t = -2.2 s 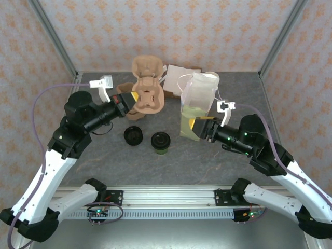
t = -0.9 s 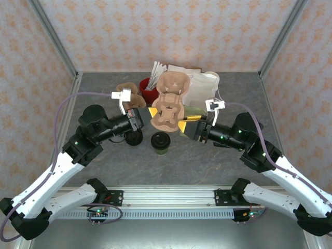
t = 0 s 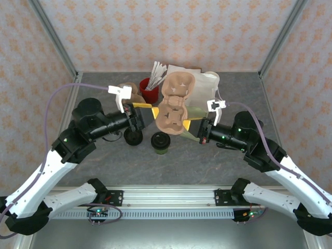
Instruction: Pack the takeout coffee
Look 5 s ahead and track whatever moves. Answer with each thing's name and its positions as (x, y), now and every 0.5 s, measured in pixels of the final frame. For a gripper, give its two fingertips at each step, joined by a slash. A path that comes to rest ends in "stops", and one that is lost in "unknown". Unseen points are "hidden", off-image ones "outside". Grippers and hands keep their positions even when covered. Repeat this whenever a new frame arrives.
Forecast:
brown pulp cup carrier: (175, 103) (179, 114) (178, 118) (177, 123) (176, 124) (177, 123) (178, 121) (179, 118) (182, 118) (186, 119) (191, 118)
robot's left gripper: (152, 106)/(158, 109) (155, 97)/(163, 109) (173, 112)/(175, 128) (176, 115)/(177, 129) (176, 117)/(177, 128) (176, 117)/(177, 125) (175, 111)/(176, 119) (176, 108)/(177, 116) (177, 111)/(178, 120) (178, 109)/(179, 118) (188, 109)/(190, 116)
robot's right gripper: (185, 122)/(185, 122) (191, 130)/(191, 130) (189, 136)/(189, 136) (187, 137)/(187, 137) (187, 137)/(187, 137) (188, 135)/(189, 135) (212, 118)/(220, 119) (217, 101)/(228, 104) (212, 95)/(223, 99) (211, 96)/(217, 98) (214, 97)/(214, 97)

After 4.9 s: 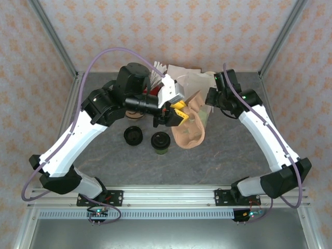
brown pulp cup carrier: (189, 119) (199, 115) (202, 110) (200, 109) (198, 112) (196, 115) (196, 117) (196, 119) (197, 121) (199, 123) (199, 124)
green and white paper bag: (196, 107) (202, 116) (204, 121) (202, 123) (199, 124) (197, 126) (198, 128) (198, 130) stops
robot's left gripper: (187, 110)/(188, 117) (193, 105)/(194, 112) (200, 100)/(201, 105) (198, 101)/(199, 106) (195, 105)/(197, 109) (194, 110)/(196, 115) (193, 113)/(195, 117) (193, 108)/(195, 112) (195, 118)/(197, 122) (196, 120)/(198, 124) (199, 119)/(200, 124)
robot's right gripper: (213, 97)/(213, 97) (219, 102)/(219, 102) (218, 107)/(218, 107) (217, 109)/(217, 109) (214, 112)/(214, 112) (212, 113)/(212, 113) stops

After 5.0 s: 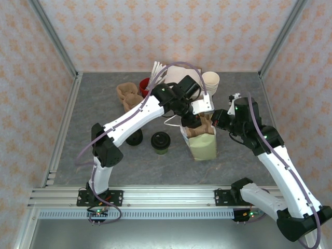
brown pulp cup carrier: (199, 124) (199, 124) (204, 128) (210, 133) (210, 136) (209, 138) (209, 138) (209, 138) (209, 138) (205, 140) (204, 140)
green and white paper bag: (199, 130) (199, 130) (205, 132) (210, 133) (211, 133) (209, 133) (209, 134) (210, 132) (210, 131) (209, 131) (207, 132)
robot's left gripper: (199, 119)/(200, 124) (199, 119)/(200, 124) (204, 123)/(204, 128) (206, 125)/(207, 130) (208, 129)/(208, 134) (205, 130)/(206, 135) (206, 132)/(207, 137) (207, 132)/(207, 139) (206, 126)/(208, 141) (206, 111)/(208, 129) (186, 99)/(195, 118)
robot's right gripper: (213, 115)/(213, 115) (213, 115)/(213, 115) (219, 120)/(219, 120) (233, 124)/(233, 124) (233, 124)/(233, 124) (230, 123)/(230, 123) (230, 124)/(230, 124) (230, 124)/(230, 124) (230, 122)/(230, 122) (228, 122)/(228, 122) (221, 120)/(227, 123)

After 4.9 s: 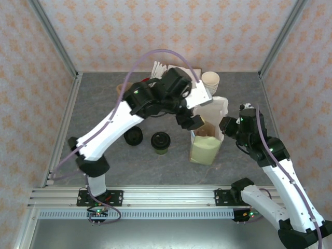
brown pulp cup carrier: (204, 140) (204, 140) (204, 140) (203, 139) (201, 138) (199, 137) (198, 138) (197, 139) (197, 139) (201, 141) (201, 141)
robot's left gripper: (195, 102)/(202, 120) (154, 105)/(169, 121) (128, 120)/(146, 132) (129, 116)/(150, 125) (125, 111)/(147, 116) (129, 107)/(150, 111) (139, 110)/(158, 113) (147, 126)/(167, 131) (149, 134)/(168, 137) (152, 137)/(168, 140) (152, 139)/(167, 141)
robot's right gripper: (223, 121)/(227, 122) (225, 107)/(236, 113) (216, 107)/(227, 111) (216, 112)/(218, 112) (218, 108)/(218, 108) (220, 115)/(220, 115) (219, 115)/(219, 115) (220, 117)/(220, 117) (220, 117)/(220, 117) (219, 116)/(222, 119) (220, 115)/(223, 118)

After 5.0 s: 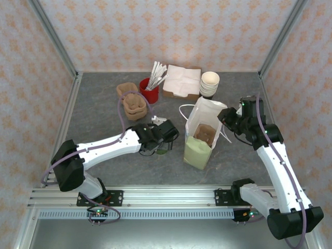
brown pulp cup carrier: (201, 141) (201, 141) (201, 141) (201, 141) (201, 141) (201, 141) (201, 141) (196, 141) (189, 140) (183, 139) (183, 139)
green and white paper bag: (203, 134) (203, 134) (203, 134) (203, 134) (204, 134) (204, 134) (203, 134) (199, 134) (191, 133) (184, 132) (184, 132)
green coffee cup with black lid: (161, 143) (161, 143) (162, 143) (163, 143) (164, 143) (165, 140) (164, 124) (167, 116) (174, 117) (182, 118) (183, 119)
robot's left gripper: (152, 139)/(167, 141) (152, 140)/(168, 142) (154, 139)/(169, 141) (154, 139)/(171, 142) (156, 140)/(169, 142) (158, 138)/(171, 141) (155, 119)/(169, 121) (147, 99)/(162, 100) (165, 101)/(180, 103) (170, 111)/(184, 114) (173, 111)/(186, 115)
robot's right gripper: (220, 115)/(223, 118) (220, 115)/(224, 118) (221, 115)/(224, 118) (221, 115)/(224, 118) (221, 116)/(224, 119) (221, 116)/(224, 119) (222, 117)/(225, 120) (218, 119)/(218, 119) (206, 116)/(206, 116) (205, 110)/(209, 116) (211, 90)/(218, 95)

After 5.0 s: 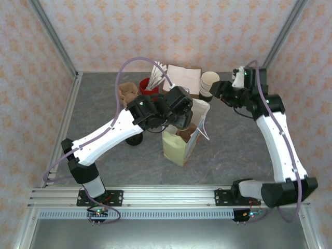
brown pulp cup carrier: (183, 139) (182, 139) (182, 139) (180, 137) (178, 135) (177, 134) stops
green and white paper bag: (184, 132) (184, 132) (183, 131) (180, 129) (179, 128) (178, 127) (178, 125) stops
robot's right gripper: (210, 90)/(217, 94) (195, 98)/(202, 98) (190, 102)/(195, 101) (192, 97)/(192, 97) (187, 98)/(187, 98) (185, 96)/(185, 96) (186, 97)/(186, 97) (187, 95)/(187, 95) (186, 95)/(186, 95) (187, 94)/(187, 94) (185, 92)/(185, 92)

